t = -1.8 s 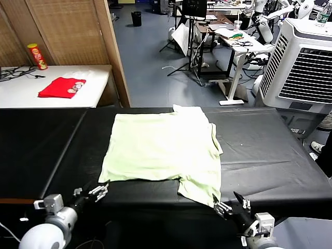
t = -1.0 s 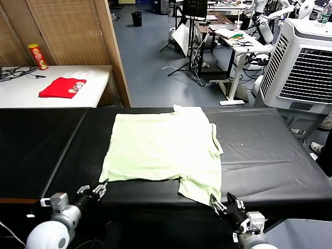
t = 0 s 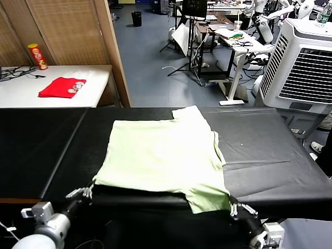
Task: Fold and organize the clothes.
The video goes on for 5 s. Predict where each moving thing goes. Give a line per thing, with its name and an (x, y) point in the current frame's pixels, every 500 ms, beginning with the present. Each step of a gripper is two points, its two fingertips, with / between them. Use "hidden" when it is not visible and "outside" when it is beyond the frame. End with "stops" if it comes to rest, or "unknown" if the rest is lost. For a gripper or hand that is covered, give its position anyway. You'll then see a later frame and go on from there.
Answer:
light green polo shirt: (168, 157) (166, 147) (164, 142) (164, 141) (164, 141) (164, 141) (162, 146) (161, 158) (160, 164) stops
robot's left gripper: (96, 178)/(98, 178) (101, 156)/(103, 156) (102, 149)/(104, 149) (99, 148)/(106, 148) (97, 161)/(115, 160) (99, 163)/(114, 162) (101, 164)/(102, 165) (97, 182)/(99, 182) (82, 191)/(101, 192) (87, 153)/(107, 153) (98, 135)/(115, 134)
robot's right gripper: (228, 176)/(226, 176) (221, 150)/(220, 150) (214, 141)/(213, 141) (224, 148)/(209, 150) (221, 159)/(203, 163) (212, 164)/(208, 164) (219, 172)/(218, 172) (219, 190)/(217, 190) (232, 177)/(211, 182) (226, 125)/(208, 128) (210, 112)/(195, 114)

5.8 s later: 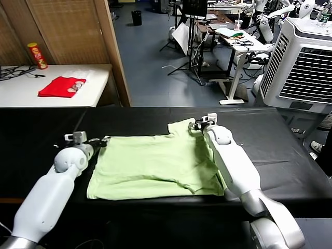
light green polo shirt: (160, 164) (160, 164) (160, 162) (157, 168) (156, 174) (156, 176) (156, 176) (156, 176) (155, 175) stops
robot's left gripper: (106, 139)/(112, 139) (109, 140)/(110, 140) (105, 137)/(106, 137) (102, 145)/(104, 145) (95, 160)/(97, 160) (95, 171)/(97, 172) (88, 164)/(107, 164) (90, 164)/(108, 163) (97, 161)/(99, 161) (95, 154)/(98, 154) (85, 159)/(104, 160)
robot's right gripper: (201, 123)/(193, 124) (198, 121)/(197, 121) (204, 120)/(203, 120) (212, 140)/(211, 140) (214, 160)/(213, 160) (216, 162)/(207, 164) (214, 140)/(197, 143) (207, 144)/(194, 146) (207, 143)/(206, 143) (208, 152)/(201, 152) (221, 153)/(203, 155)

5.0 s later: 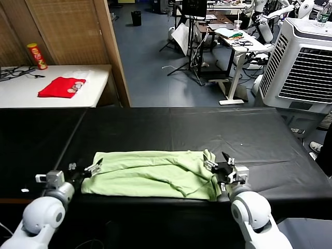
light green polo shirt: (153, 174) (147, 174) (140, 173) (111, 170) (126, 170) (135, 171) stops
robot's left gripper: (85, 159)/(104, 160) (90, 171)/(104, 171) (97, 172)/(99, 172) (56, 158)/(59, 159) (104, 162)/(106, 162) (148, 161)/(150, 161) (155, 162)/(162, 162) (127, 154)/(146, 156) (103, 160)/(123, 160) (106, 164)/(121, 160) (113, 167)/(119, 163)
robot's right gripper: (221, 153)/(203, 155) (222, 154)/(203, 156) (224, 155)/(204, 156) (224, 156)/(204, 157) (232, 161)/(212, 162) (233, 165)/(213, 166) (224, 163)/(204, 164) (189, 154)/(171, 159) (181, 150)/(164, 158) (186, 147)/(167, 153) (191, 147)/(171, 153)

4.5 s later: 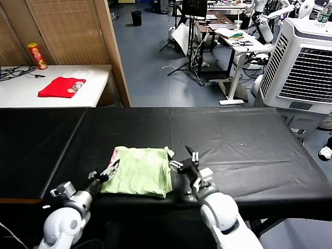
light green polo shirt: (139, 171) (137, 171) (116, 166) (73, 154) (84, 153) (115, 160) (123, 164) (123, 164) (142, 156) (147, 155) (147, 155)
robot's left gripper: (106, 164)/(121, 160) (113, 167)/(119, 163) (98, 159)/(100, 159) (49, 132)/(52, 133) (101, 144)/(103, 144) (141, 150)/(145, 151) (127, 146)/(147, 152) (108, 154)/(130, 158) (99, 159)/(122, 163) (93, 162)/(115, 165) (91, 176)/(113, 179)
robot's right gripper: (186, 147)/(167, 153) (191, 147)/(171, 153) (200, 150)/(180, 155) (203, 152)/(183, 156) (211, 158)/(191, 162) (209, 161)/(189, 165) (178, 161)/(160, 163) (155, 155)/(145, 154) (163, 144)/(161, 145) (194, 137)/(178, 147) (230, 170)/(207, 174)

